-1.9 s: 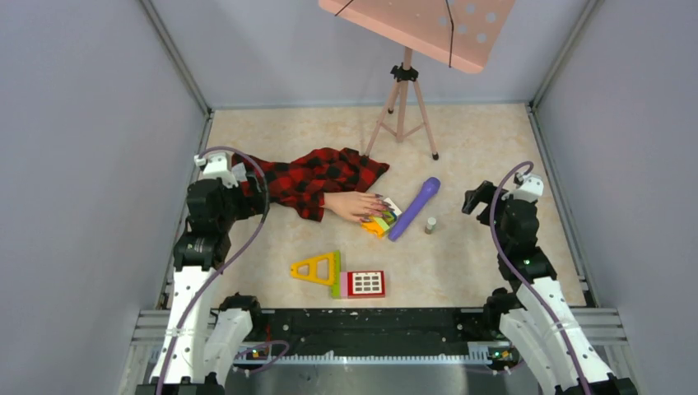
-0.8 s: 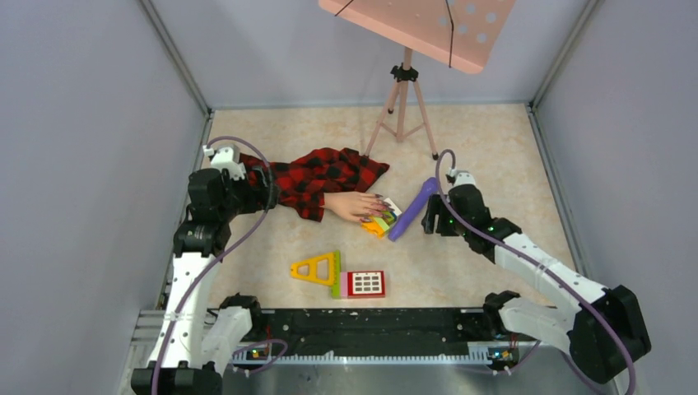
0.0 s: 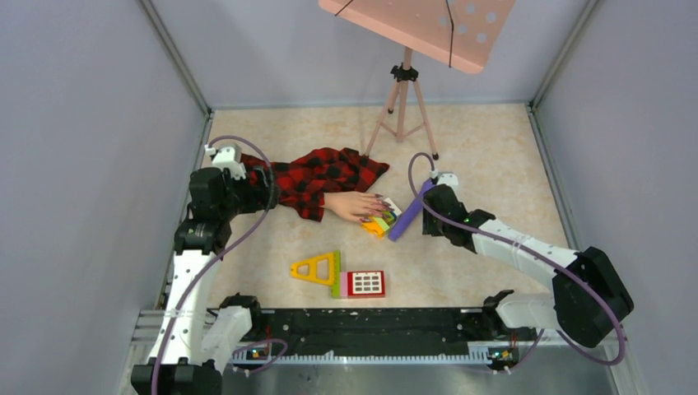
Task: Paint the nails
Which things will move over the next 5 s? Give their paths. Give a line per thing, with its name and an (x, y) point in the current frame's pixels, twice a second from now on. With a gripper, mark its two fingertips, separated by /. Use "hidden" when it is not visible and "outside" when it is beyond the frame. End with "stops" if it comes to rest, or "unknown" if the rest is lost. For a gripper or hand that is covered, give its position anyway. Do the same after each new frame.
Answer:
small glass nail polish bottle: hidden hidden (406, 222) hidden hidden hidden hidden hidden hidden (359, 240) hidden
robot's left gripper: (249, 192)/(278, 189) (250, 194)/(279, 190) (306, 205)/(328, 216) (351, 210)/(369, 238) (350, 215)/(367, 240) (349, 220)/(362, 237) (354, 224)/(363, 238) (357, 229)/(362, 237) (361, 241)/(364, 248) (365, 247)/(367, 255) (349, 215)/(355, 222)
robot's right gripper: (426, 224)/(438, 224) (428, 222)/(434, 222) (408, 215)/(413, 214) (377, 215)/(380, 215) (366, 212)/(368, 212) (363, 215)/(366, 215) (362, 219)/(365, 218) (362, 219)/(364, 218) (362, 228)/(363, 225) (365, 237)/(366, 224) (376, 208)/(385, 197)

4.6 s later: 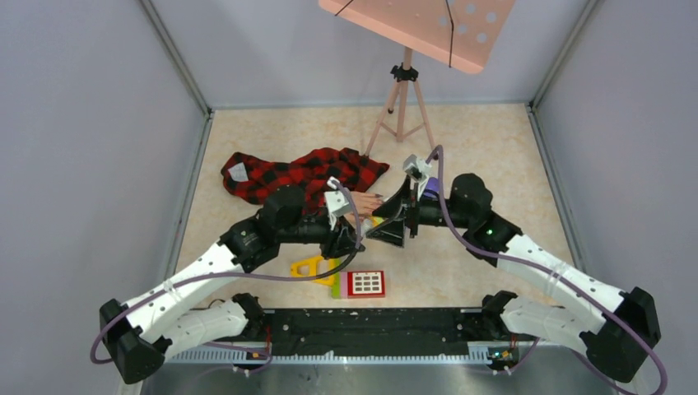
small glass nail polish bottle: (358, 238) hidden hidden hidden hidden hidden hidden hidden (328, 204) hidden hidden
pale nail polish brush cap: (365, 226) hidden hidden hidden hidden hidden hidden hidden (333, 191) stops
robot's left gripper: (362, 239)/(365, 247) (348, 213)/(354, 220) (350, 216)/(355, 223) (350, 219)/(355, 226) (356, 230)/(359, 237) (363, 247)/(364, 255) (360, 238)/(361, 246) (336, 203)/(341, 210) (334, 204)/(340, 211) (334, 205)/(340, 212) (335, 211)/(341, 218)
robot's right gripper: (366, 233)/(372, 214) (373, 202)/(383, 194) (345, 203)/(356, 197) (346, 202)/(348, 201) (348, 211)/(350, 208) (352, 231)/(351, 225) (357, 237)/(359, 211) (348, 193)/(360, 179) (327, 193)/(337, 181) (325, 191)/(328, 187) (324, 196)/(328, 192)

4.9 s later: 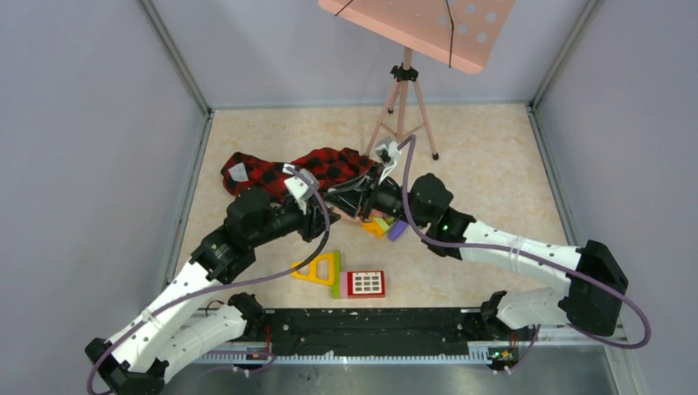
small glass nail polish bottle: hidden hidden (337, 238) (331, 222) (324, 202) hidden hidden hidden hidden (332, 232) (328, 219)
pale nail polish brush cap: (332, 192) (337, 208) (342, 224) (336, 211) (326, 190) (328, 188) (327, 187) (327, 190) (332, 208) (337, 221) (331, 207)
robot's left gripper: (335, 209)/(340, 216) (347, 228)/(349, 237) (349, 243)/(349, 252) (341, 219)/(344, 228) (330, 202)/(335, 208) (330, 203)/(336, 209) (329, 202)/(335, 209) (330, 206)/(335, 212) (342, 227)/(344, 236) (346, 235)/(346, 245) (337, 213)/(340, 222)
robot's right gripper: (324, 195)/(328, 190) (333, 214)/(333, 208) (340, 232)/(337, 224) (341, 220)/(342, 193) (330, 197)/(338, 183) (320, 190)/(328, 181) (314, 190)/(320, 184) (314, 193)/(317, 190) (321, 218)/(320, 211) (332, 237)/(326, 214) (334, 206)/(341, 182)

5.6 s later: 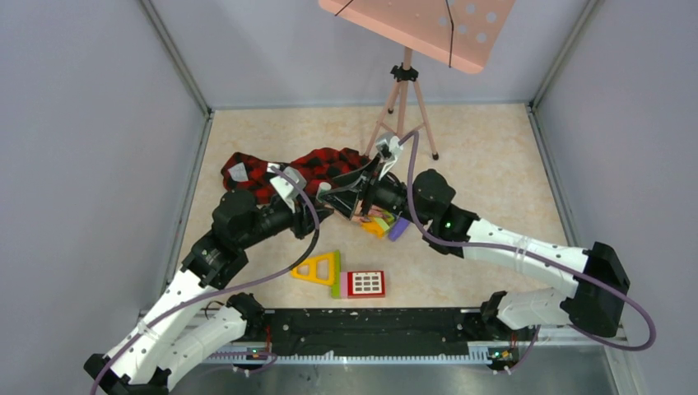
small glass nail polish bottle: (322, 202) hidden hidden (331, 227) (325, 217) (318, 201) (318, 200) hidden hidden (333, 228) (332, 224)
pale nail polish brush cap: (324, 189) (324, 188) (330, 201) (336, 214) (329, 204) (320, 188) (320, 184) (324, 191) (329, 201) (336, 215) (336, 211)
robot's left gripper: (327, 202)/(333, 209) (328, 202)/(334, 209) (337, 216)/(341, 224) (347, 236)/(347, 245) (338, 216)/(341, 225) (324, 198)/(330, 205) (323, 199)/(330, 205) (325, 200)/(331, 206) (341, 220)/(343, 228) (347, 234)/(347, 244) (344, 222)/(346, 231)
robot's right gripper: (320, 194)/(331, 180) (316, 190)/(319, 187) (322, 206)/(324, 200) (333, 228)/(332, 221) (338, 217)/(343, 188) (328, 192)/(339, 179) (313, 187)/(322, 178) (311, 186)/(314, 183) (320, 209)/(321, 203) (327, 226)/(326, 219) (331, 236)/(330, 202)

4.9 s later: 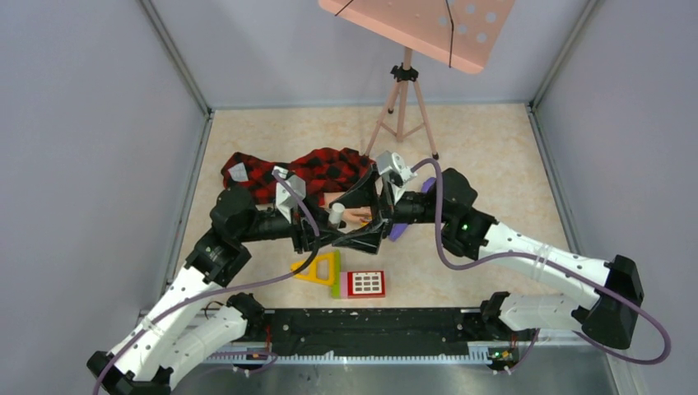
small glass nail polish bottle: (333, 226) (325, 210) (321, 201) hidden hidden hidden (332, 234) (330, 226) (321, 210) (320, 202) hidden
pale nail polish brush cap: (337, 213) (328, 197) (323, 188) (322, 186) (325, 192) (332, 207) (335, 221) (332, 213) (323, 197) (321, 188) (322, 187)
robot's left gripper: (346, 225)/(347, 234) (333, 206)/(338, 213) (329, 202)/(334, 209) (328, 203)/(334, 209) (334, 209)/(339, 216) (344, 224)/(345, 233) (347, 237)/(347, 246) (345, 228)/(346, 237) (331, 205)/(335, 213) stops
robot's right gripper: (332, 240)/(329, 206) (325, 204)/(335, 181) (317, 194)/(327, 182) (312, 189)/(315, 186) (315, 195)/(318, 191) (322, 213)/(323, 206) (325, 228)/(324, 221) (329, 241)/(329, 205) (328, 198)/(341, 178) (312, 193)/(324, 178) (311, 190)/(316, 185)

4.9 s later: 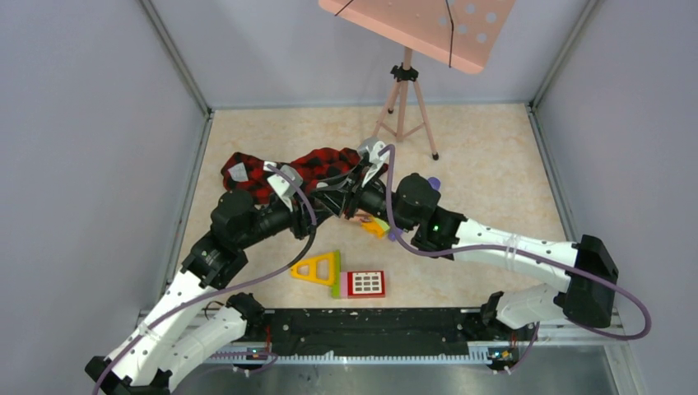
small glass nail polish bottle: hidden hidden (330, 222) (330, 222) (324, 211) (318, 200) hidden (328, 216) (334, 226) (335, 225) (333, 219)
pale nail polish brush cap: (322, 185) (326, 194) (337, 207) (335, 210) (328, 199) (321, 186) (321, 184) (330, 197) (341, 209) (348, 206) (352, 204)
robot's left gripper: (328, 203)/(333, 210) (334, 211)/(339, 219) (344, 223)/(345, 232) (346, 228)/(347, 237) (333, 206)/(337, 214) (326, 200)/(332, 206) (326, 201)/(332, 207) (336, 213)/(340, 221) (344, 227)/(346, 236) stops
robot's right gripper: (311, 190)/(316, 184) (316, 198)/(319, 191) (327, 213)/(328, 205) (331, 226)/(329, 205) (332, 197)/(343, 173) (314, 187)/(327, 173) (309, 186)/(313, 182) (319, 200)/(321, 195) (330, 215)/(330, 208) (335, 211)/(335, 204) (340, 208)/(340, 200)

